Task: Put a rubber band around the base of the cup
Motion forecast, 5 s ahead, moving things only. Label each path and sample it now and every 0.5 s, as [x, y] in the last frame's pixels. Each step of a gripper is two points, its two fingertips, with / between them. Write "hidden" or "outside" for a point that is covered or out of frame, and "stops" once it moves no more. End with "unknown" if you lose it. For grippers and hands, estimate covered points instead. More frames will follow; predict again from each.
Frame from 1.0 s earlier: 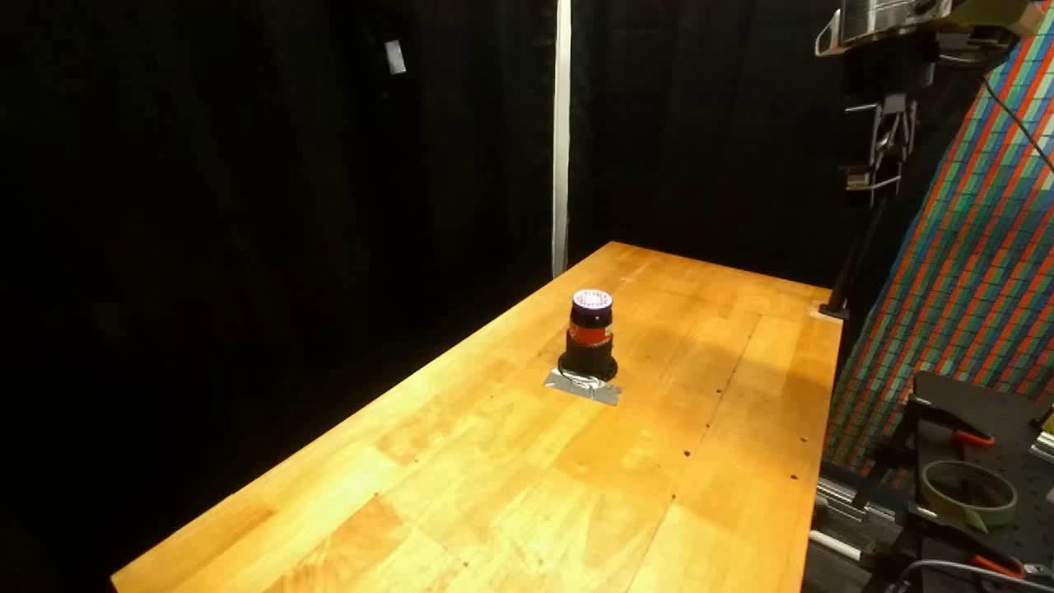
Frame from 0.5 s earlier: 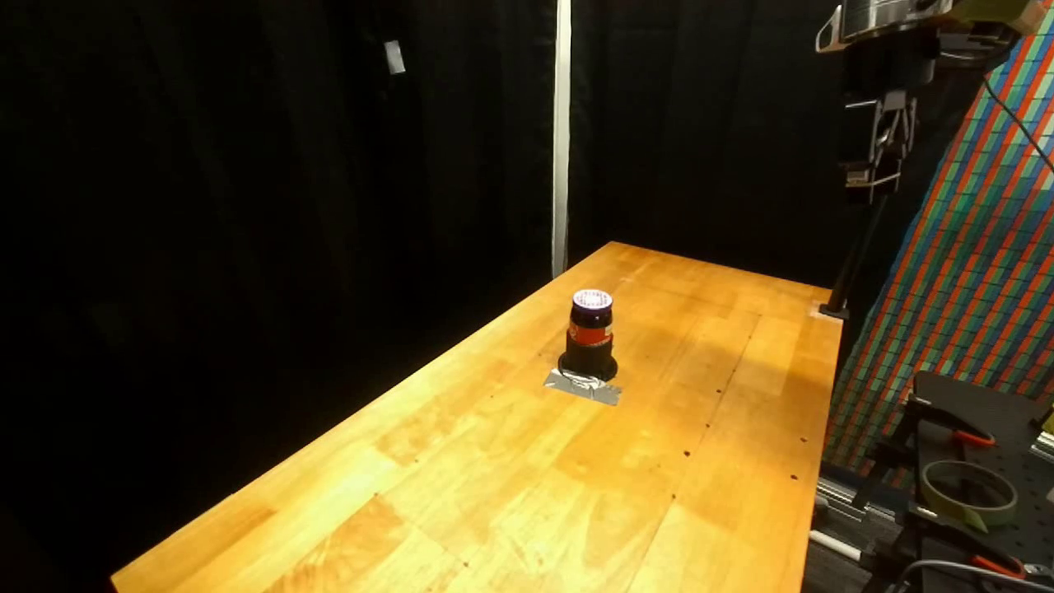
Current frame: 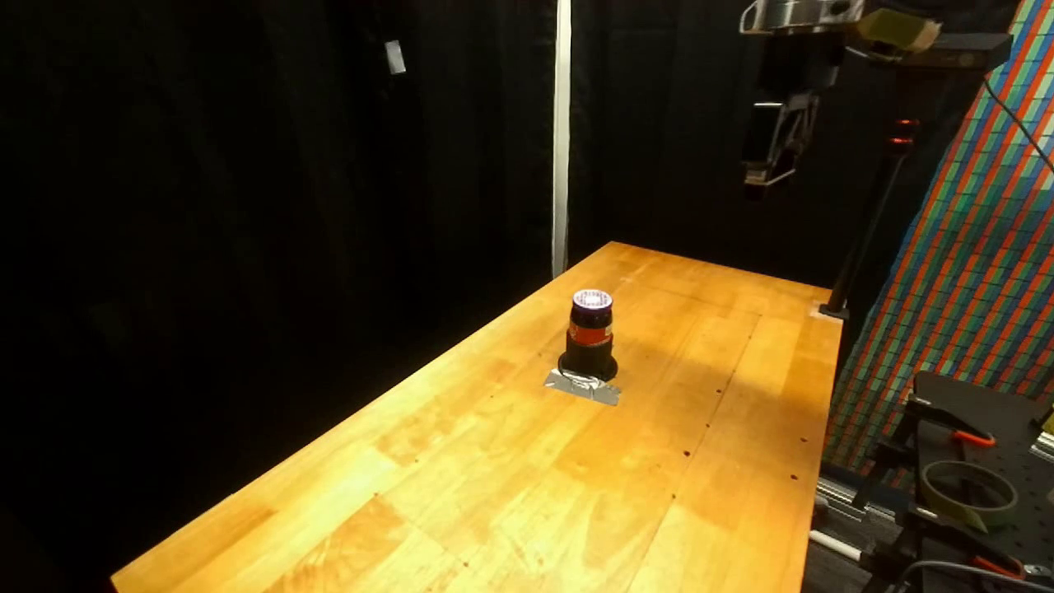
rubber band: [771, 178] [639, 217] [594, 253] [578, 281] [584, 294] [595, 300] [600, 307] stops
gripper: [780, 185]/[756, 200] [651, 218]/[622, 235] [601, 258]/[568, 273] [594, 287]/[561, 302] [601, 300]/[567, 315] [613, 306]/[579, 322] [627, 308]/[593, 325] [627, 321]/[594, 338] [632, 322]/[613, 332] [625, 326]/[624, 326] [622, 326]/[620, 326]

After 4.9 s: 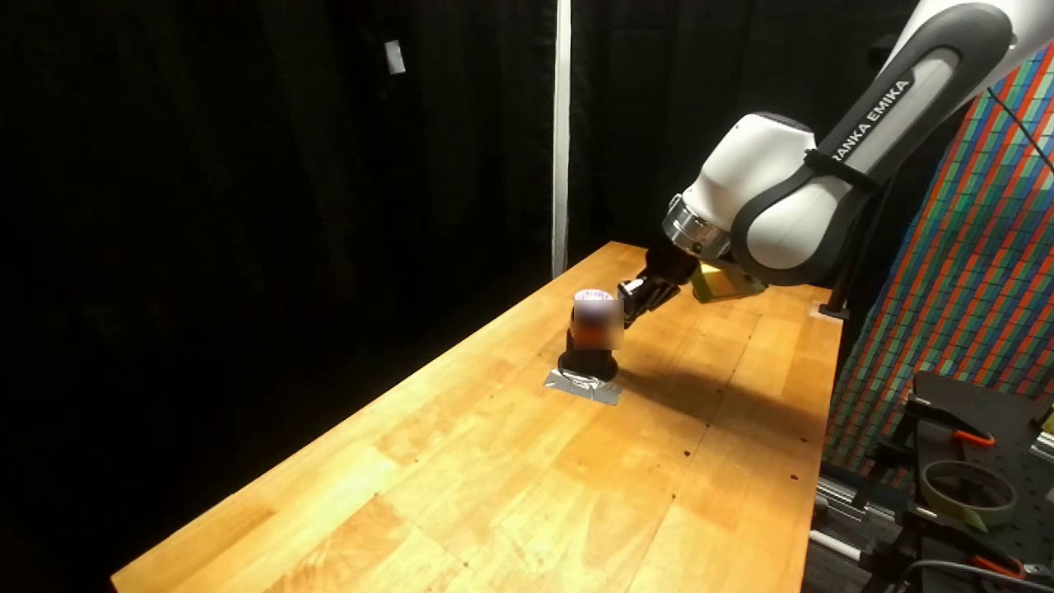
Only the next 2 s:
gripper: [621, 326]/[619, 327] [623, 326]/[621, 326] [630, 317]/[628, 317] [633, 305]/[631, 305] [638, 305]/[632, 303]

